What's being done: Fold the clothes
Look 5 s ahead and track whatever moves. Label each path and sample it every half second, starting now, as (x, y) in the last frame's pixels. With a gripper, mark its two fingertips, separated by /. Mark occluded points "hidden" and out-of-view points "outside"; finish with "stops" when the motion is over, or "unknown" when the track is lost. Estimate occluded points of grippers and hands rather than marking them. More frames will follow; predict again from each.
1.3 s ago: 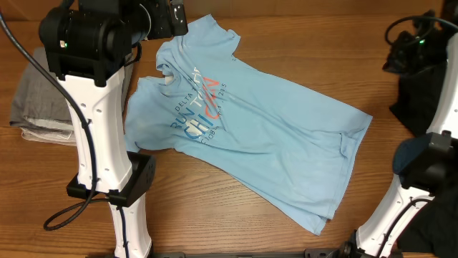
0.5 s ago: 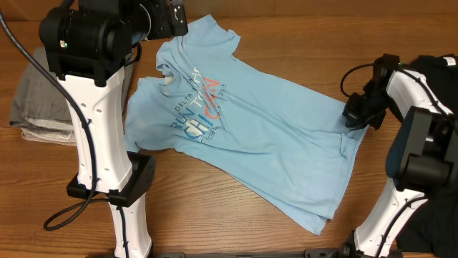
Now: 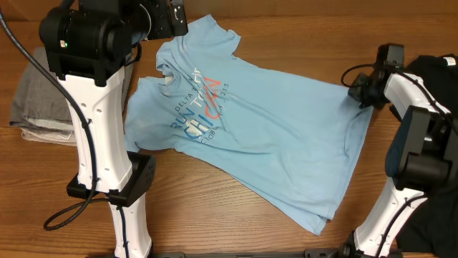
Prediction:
light blue printed t-shirt: (258, 119) (258, 119) (259, 118) (260, 118) (265, 119) (270, 119) stops
robot's right gripper: (358, 98)/(358, 98) (360, 88)/(364, 89) (364, 89)/(364, 89) (348, 116)/(348, 116) (357, 125)/(357, 125) (369, 127)/(370, 127) (377, 132)/(378, 132) (392, 137)/(396, 139) (385, 106)/(386, 107) (367, 129)/(367, 129) (360, 146)/(360, 146)

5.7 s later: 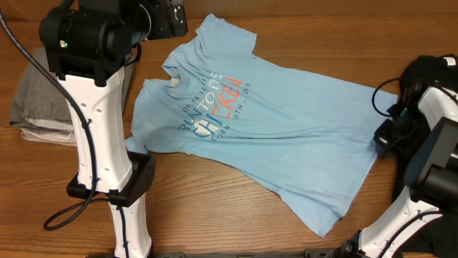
robot's left gripper: (134, 18)/(181, 11) (134, 18)/(181, 11) (134, 18)/(181, 11) (134, 18)/(181, 11) (134, 18)/(181, 11) (134, 18)/(181, 11) (134, 18)/(181, 11) (152, 9)/(171, 6) (184, 47)/(184, 47) (192, 81)/(192, 81) (198, 92)/(198, 92)
robot's right gripper: (383, 157)/(383, 157) (387, 120)/(387, 120) (374, 137)/(374, 137) (380, 145)/(380, 145) (408, 103)/(416, 109) (397, 121)/(409, 129) (381, 118)/(418, 143) stops

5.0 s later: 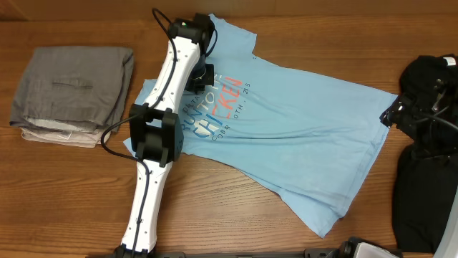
light blue printed t-shirt: (271, 119) (271, 119) (271, 119) (271, 118) (264, 107) stops
robot's left gripper: (198, 92)/(198, 92) (234, 96)/(234, 96) (248, 104)/(248, 104) (253, 75)/(253, 75) (242, 51)/(242, 51) outside (168, 24)/(174, 24) (131, 68)/(142, 67) (150, 126)/(158, 126) (150, 134)/(157, 133) (158, 133)/(165, 131)
robot's right gripper: (381, 118)/(418, 143) (381, 118)/(418, 143) (381, 118)/(418, 144) (381, 118)/(418, 143) (381, 118)/(418, 144) (381, 118)/(418, 144) (380, 118)/(418, 144) (373, 113)/(405, 137) (336, 169)/(336, 169) (321, 181)/(321, 181) (323, 176)/(323, 176)

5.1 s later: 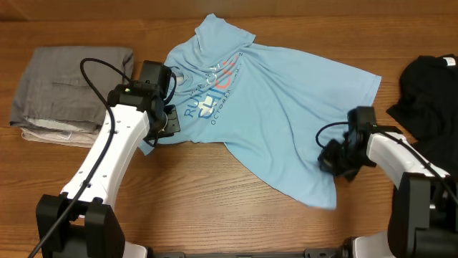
light blue printed t-shirt: (264, 106) (265, 101) (266, 101) (267, 101) (267, 101) (267, 101) (268, 100) (270, 99) stops
robot's left gripper: (159, 131)/(166, 129) (164, 121)/(171, 120) (142, 134)/(151, 131) (156, 159)/(172, 157) (161, 157)/(176, 157) (164, 159)/(171, 158) (164, 159)/(164, 159) (171, 121)/(171, 121) (168, 106)/(182, 103) (167, 113)/(185, 110) (179, 127)/(195, 125)
robot's right gripper: (322, 168)/(322, 168) (344, 142)/(344, 142) (366, 140)/(370, 144) (361, 136)/(368, 144) stops

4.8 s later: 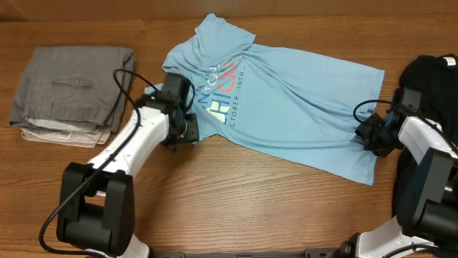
light blue printed t-shirt: (273, 97) (273, 97) (273, 97) (273, 97) (273, 97) (273, 97) (272, 98) (272, 98) (269, 99) (266, 101) (263, 103)
robot's left gripper: (178, 137)/(194, 134) (174, 118)/(190, 116) (172, 118)/(188, 115) (167, 115)/(180, 112) (168, 115)/(183, 112) (176, 114)/(181, 113) (175, 122)/(176, 122) (179, 123)/(179, 123) (184, 143)/(184, 143) (167, 159)/(167, 159) (172, 176)/(172, 176)

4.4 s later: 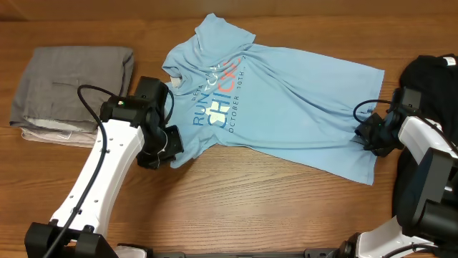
light blue printed t-shirt: (266, 101) (264, 103) (261, 105) (259, 106) (257, 108) (257, 108) (257, 108) (257, 108) (257, 108) (257, 109) (256, 112)
robot's left gripper: (172, 158)/(173, 158) (166, 175)/(166, 175) (181, 182)/(181, 182) (163, 184)/(163, 184) (153, 193)/(154, 193) (136, 184)/(160, 173) (195, 171)/(195, 171) (209, 179)/(209, 179) (207, 179)/(207, 179) (208, 180)/(208, 180) (220, 192)/(220, 192)
robot's right gripper: (358, 135)/(367, 145) (358, 135)/(367, 145) (358, 135)/(367, 145) (358, 135)/(367, 145) (358, 135)/(367, 146) (358, 135)/(367, 146) (358, 135)/(367, 145) (358, 135)/(367, 146) (358, 135)/(367, 146) (352, 135)/(368, 153) (359, 137)/(379, 156)

